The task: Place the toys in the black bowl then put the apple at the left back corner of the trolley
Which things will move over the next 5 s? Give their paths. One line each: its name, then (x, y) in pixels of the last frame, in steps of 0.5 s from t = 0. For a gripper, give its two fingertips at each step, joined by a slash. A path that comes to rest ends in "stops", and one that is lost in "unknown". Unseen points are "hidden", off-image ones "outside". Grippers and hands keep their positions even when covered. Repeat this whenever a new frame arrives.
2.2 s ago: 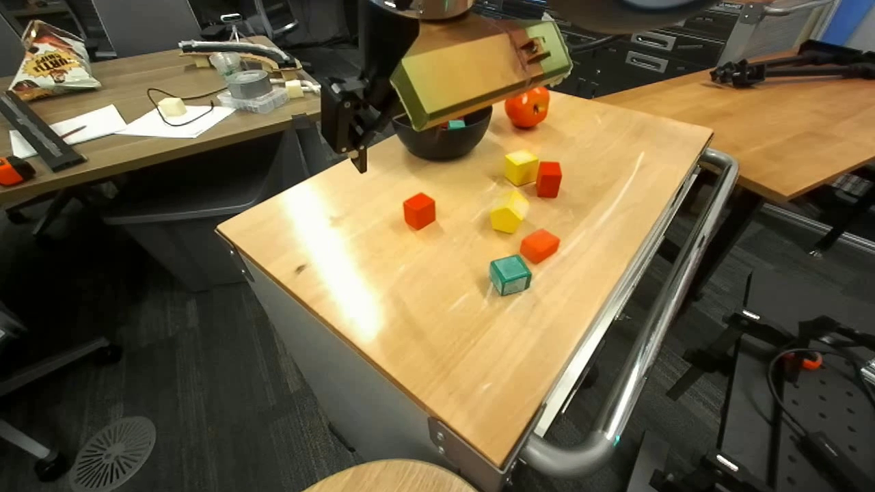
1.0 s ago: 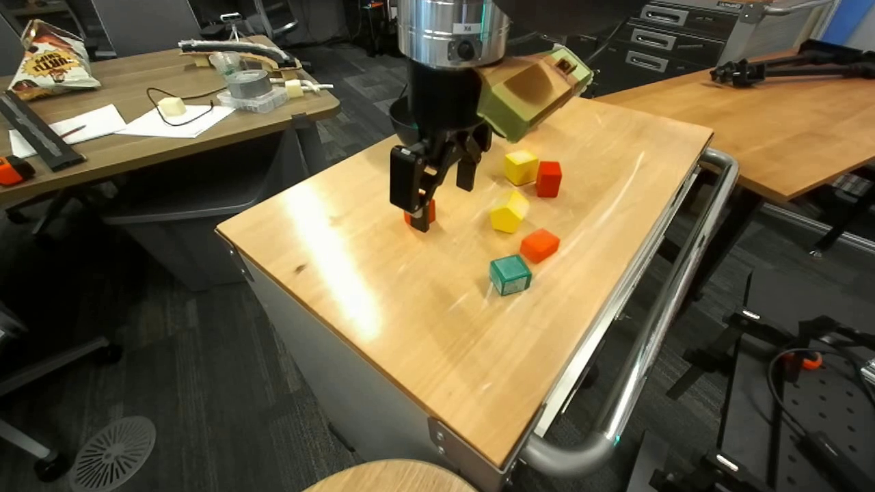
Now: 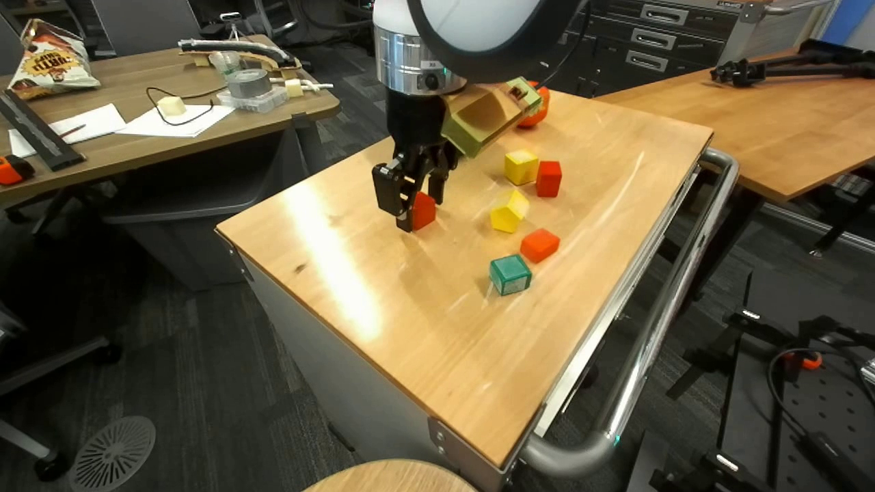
red cube block: (420, 210) (424, 170) (433, 74) (435, 44) (410, 112) hidden hidden hidden hidden hidden hidden
yellow pentagonal block: (509, 212) (509, 212) (509, 212) (509, 212) (509, 212) (509, 212) (509, 212) (509, 212) (509, 212) (508, 212) (484, 178)
gripper: (434, 203)/(405, 230) (421, 182)/(405, 195) (436, 41)/(418, 49) (438, 28)/(419, 38) (414, 112)/(394, 121) (430, 89)/(388, 110) (449, 94)/(400, 120) (480, 159)/(441, 188) (517, 177)/(491, 215) (530, 204)/(510, 236) (515, 212)/(502, 228)

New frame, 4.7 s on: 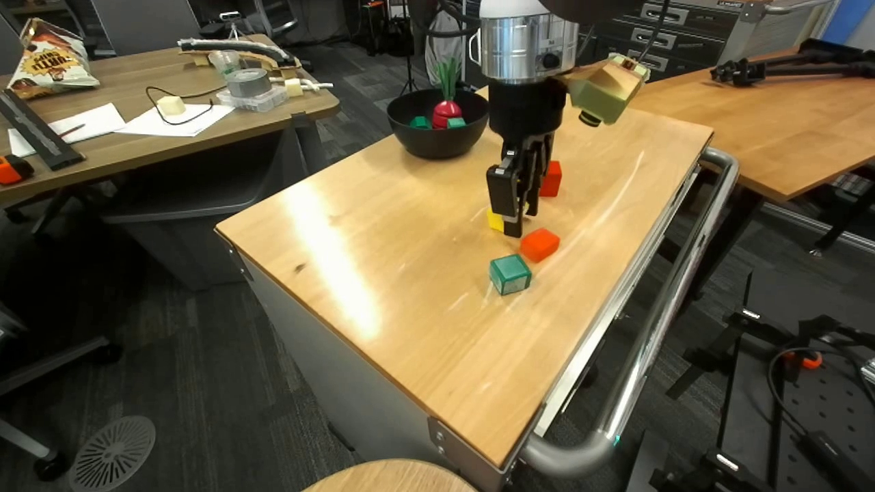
yellow pentagonal block: (507, 212) (463, 149) (435, 42) (425, 63) (420, 92) (415, 117) stops
yellow cube block: hidden (521, 167) (521, 167) (521, 167) (521, 167) (521, 167) (521, 167) (521, 167) (521, 167) (521, 167) (512, 142)
gripper: (528, 216)/(514, 237) (487, 175)/(472, 190) (455, 41)/(434, 55) (436, 77)/(416, 89) (428, 90)/(394, 106) (444, 84)/(396, 103) (528, 115)/(479, 139) (536, 126)/(483, 146) (542, 142)/(490, 155) (529, 171)/(491, 179) (523, 166)/(499, 171)

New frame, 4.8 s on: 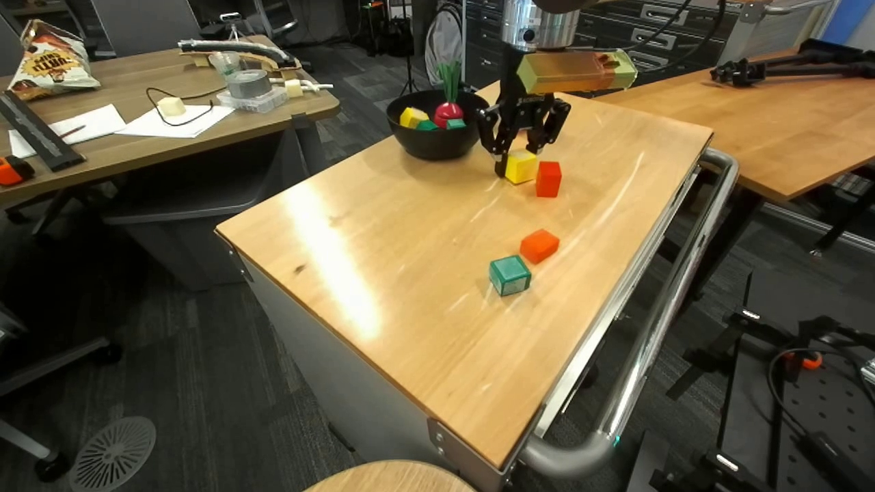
yellow cube block: (521, 167) (499, 104) (443, 85) (416, 98) (411, 119) stops
gripper: (525, 171)/(501, 176) (503, 114)/(479, 120) (436, 40)/(411, 47) (420, 116)/(394, 126) (467, 85)/(427, 111) (551, 136)/(512, 156) (581, 194)/(538, 210) (590, 172)/(543, 190) (550, 179)/(522, 186) (530, 179)/(530, 179) (569, 171)/(544, 178)

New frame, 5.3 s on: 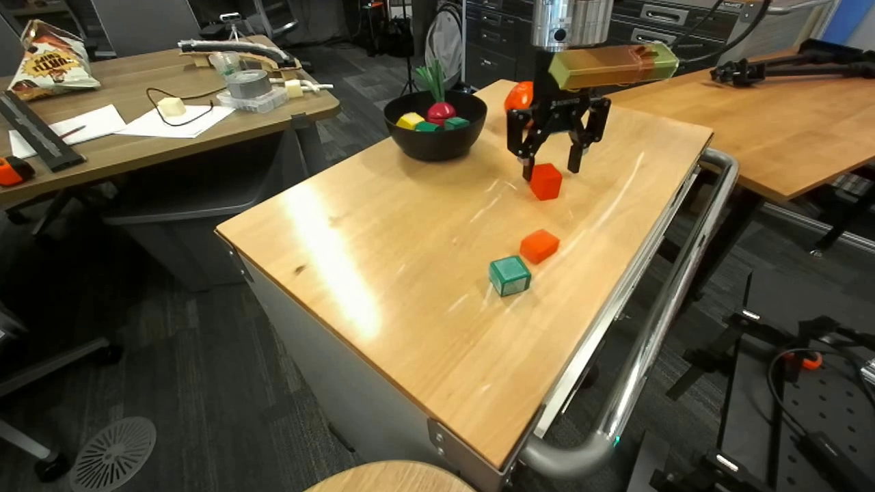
tall red block: (545, 182) (542, 183) (540, 183) (522, 151) (473, 46) (425, 62) (424, 118) stops
gripper: (570, 173)/(529, 181) (550, 185)/(496, 190) (546, 192)/(522, 197) (527, 165)/(509, 169) (480, 45)/(461, 48) (426, 68)/(409, 71) (431, 97)/(401, 106) (470, 86)/(425, 105) (530, 160)/(493, 180) (538, 182)/(502, 204) (541, 210)/(507, 243)

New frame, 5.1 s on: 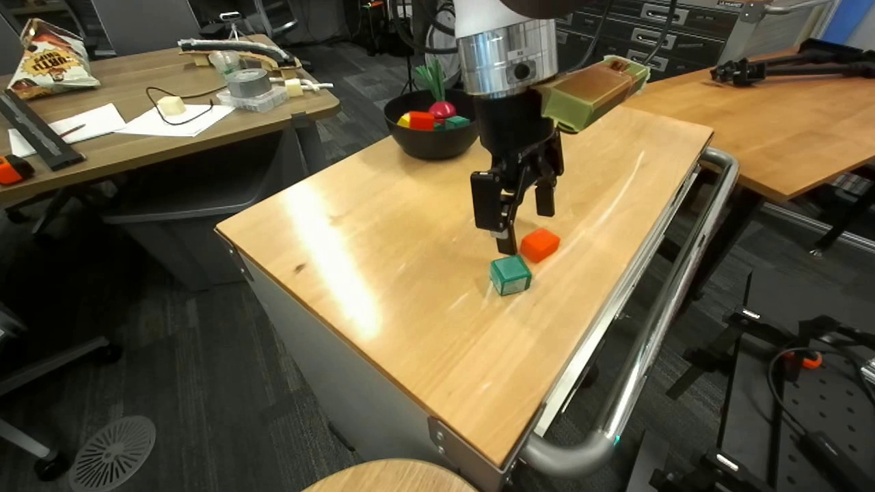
flat orange-red block: (540, 246) (541, 246) (532, 239) (493, 136) (449, 19) (435, 49) (426, 102) (425, 111) stops
gripper: (544, 218)/(510, 253) (560, 238)/(530, 274) (546, 242)/(529, 260) (501, 147)/(480, 162) (458, 5)/(436, 20) (443, 58)/(425, 73) (439, 95)/(417, 111) (471, 43)/(443, 77) (489, 88)/(481, 112) (485, 138)/(485, 172) (539, 225)/(544, 294)

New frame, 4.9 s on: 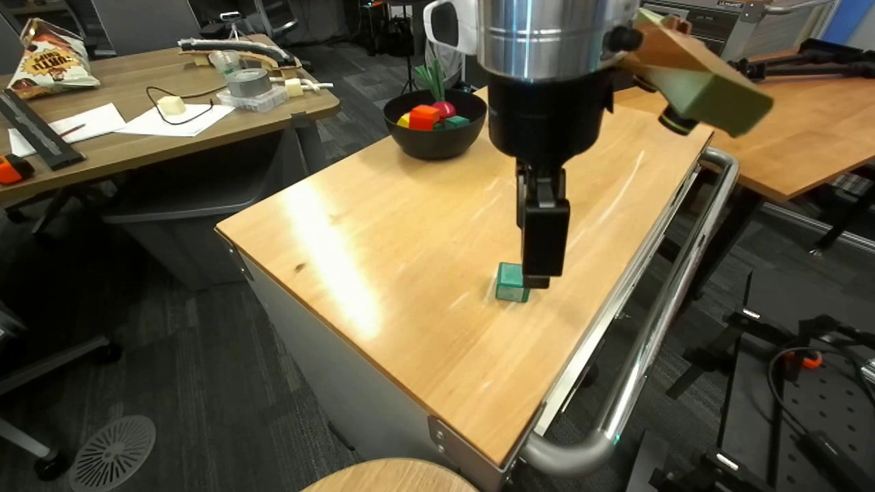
teal cube block: (513, 283) (513, 283) hidden hidden hidden (465, 8) (455, 56) (445, 107) (443, 118) stops
gripper: (530, 219)/(535, 285) (538, 247)/(536, 321) (519, 268)/(513, 323) (505, 273)/(501, 300) (506, 103)/(497, 125) outside/(461, 19) (442, 77)/(433, 93) (452, 104)/(443, 124) (497, 29)/(487, 54) (532, 11)/(520, 32) outside

